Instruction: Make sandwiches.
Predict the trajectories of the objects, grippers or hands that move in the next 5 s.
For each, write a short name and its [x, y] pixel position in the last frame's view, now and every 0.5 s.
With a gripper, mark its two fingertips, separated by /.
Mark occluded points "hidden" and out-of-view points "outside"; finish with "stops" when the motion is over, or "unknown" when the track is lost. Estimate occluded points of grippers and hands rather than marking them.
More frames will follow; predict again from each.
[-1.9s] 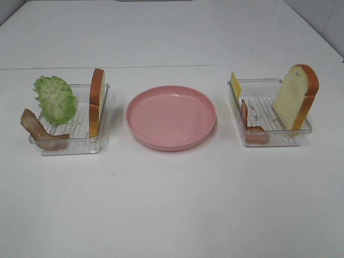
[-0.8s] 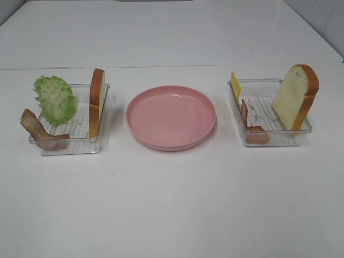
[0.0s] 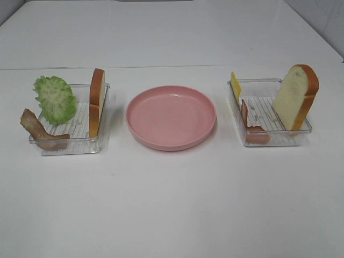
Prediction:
white bread slice: [97, 103] [97, 103] [97, 103] [97, 103] [97, 103] [97, 103] [97, 103] [97, 103] [96, 103] [94, 99] [97, 61]
left gripper: outside outside outside outside outside outside [76, 69]/[116, 71] [78, 86]/[116, 89] [84, 93]/[108, 96] [88, 84]/[100, 87] [88, 45]/[99, 46]

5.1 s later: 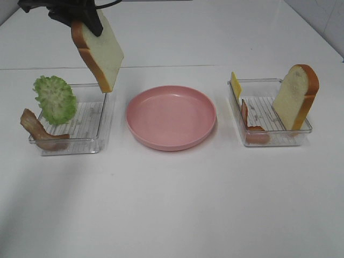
white bread slice: [98, 51] [152, 75] [176, 89] [176, 98] [175, 106] [171, 113] [168, 116] stops
left gripper: [88, 34]/[99, 35] [139, 64]/[148, 61] [163, 83]/[170, 78] [158, 92]/[176, 81] [153, 101]/[181, 84] [147, 107]/[176, 100] [134, 96]/[165, 96] [104, 70]/[139, 69] [37, 60]/[76, 64] [35, 70]/[73, 73] [33, 81]/[70, 82]

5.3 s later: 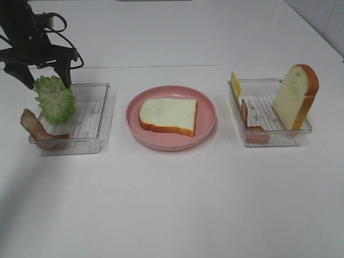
green lettuce leaf: [55, 100] [56, 100] [58, 101] [65, 88] [90, 60] [138, 65] [186, 70] [194, 85] [183, 96] [173, 107] [171, 110]
left gripper: [31, 89]/[68, 88] [35, 90]/[66, 91] [44, 92]/[60, 93] [58, 80]/[61, 80] [85, 53]/[88, 52] [134, 58]/[137, 56] [184, 63]/[187, 61] [183, 75]/[191, 73] [159, 81]/[177, 80] [135, 87]/[163, 87] [93, 69]/[126, 69]

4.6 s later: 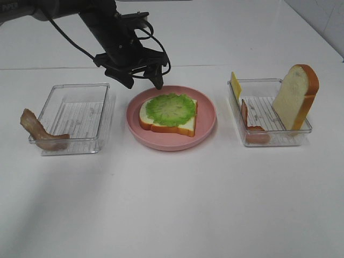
brown bacon strip: [41, 134] [41, 134] [41, 134] [41, 134] [41, 134] [41, 134] [41, 134] [43, 134] [54, 116] [107, 57] [168, 57]
left gripper: [130, 88]/[160, 89] [84, 64]/[117, 63] [32, 41]/[69, 40] [1, 61]/[41, 62] [0, 106]/[37, 110] [13, 119]/[43, 121] [22, 122]/[41, 122] [31, 122]/[35, 122] [43, 102]/[47, 102] [95, 45]/[99, 43] [157, 46]/[160, 42]

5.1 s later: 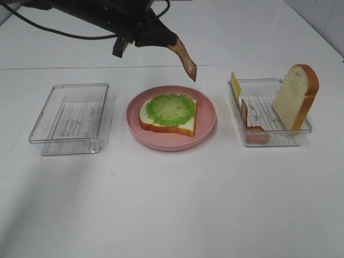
brown bacon strip: [184, 57] [195, 89] [182, 90] [171, 100] [164, 105] [162, 107] stops
left gripper: [174, 46]/[176, 41] [188, 84]/[190, 81] [169, 85]/[171, 82] [153, 96]/[157, 92] [145, 96]/[151, 93] [129, 90]/[152, 82] [98, 65]/[132, 59] [47, 29]/[90, 29] [0, 13]/[49, 15] outside outside

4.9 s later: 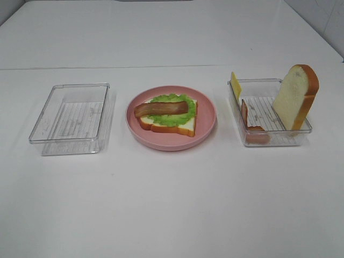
reddish bacon strip: [252, 126] [252, 126] [252, 126] [252, 126] [252, 126] [252, 126] [252, 126] [242, 106] [232, 87] [215, 68] [169, 51]
right gripper: outside outside outside [305, 56]/[328, 54] [243, 70]/[279, 66] [231, 100]/[264, 98] [237, 110]/[256, 108] [233, 89]/[247, 89] [229, 69]/[237, 70] [217, 49]/[221, 51] [171, 30]/[174, 34]

